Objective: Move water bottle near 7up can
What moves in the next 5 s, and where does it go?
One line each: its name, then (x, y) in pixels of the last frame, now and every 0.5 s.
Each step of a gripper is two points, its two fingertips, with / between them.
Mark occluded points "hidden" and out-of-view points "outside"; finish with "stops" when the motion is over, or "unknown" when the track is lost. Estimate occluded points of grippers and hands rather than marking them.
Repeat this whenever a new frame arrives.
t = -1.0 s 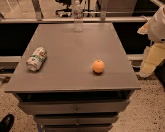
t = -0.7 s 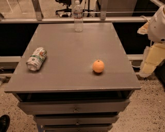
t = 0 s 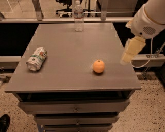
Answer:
robot gripper: (123, 63)/(126, 26) (108, 51)/(117, 19) (102, 46)/(112, 18) (95, 42)/(109, 17) (88, 35)/(103, 14) (81, 27)/(95, 11) (76, 25)/(90, 9) (72, 22)/(85, 8) (68, 21)/(81, 8) (70, 19)/(79, 10) (71, 16)/(76, 12)

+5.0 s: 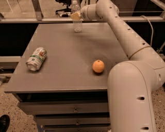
clear plastic water bottle: (77, 17) (77, 15) (77, 14) (68, 20) (60, 24) (54, 32) (51, 38) (50, 40) (49, 40) (46, 41) (46, 42)
robot gripper: (71, 16)/(76, 12) (71, 15)/(76, 10) (71, 13)/(77, 9) (62, 19)/(68, 14) (54, 24)/(61, 18) (48, 32)/(54, 26) (45, 38)/(52, 30) (43, 40)/(50, 32) (43, 41)/(50, 34) (41, 46)/(54, 30) (45, 47)/(60, 29)

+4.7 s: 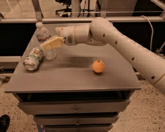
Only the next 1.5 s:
robot gripper: (41, 47)/(56, 29) (47, 47)/(62, 28) (53, 47)/(69, 28) (58, 47)/(73, 27)

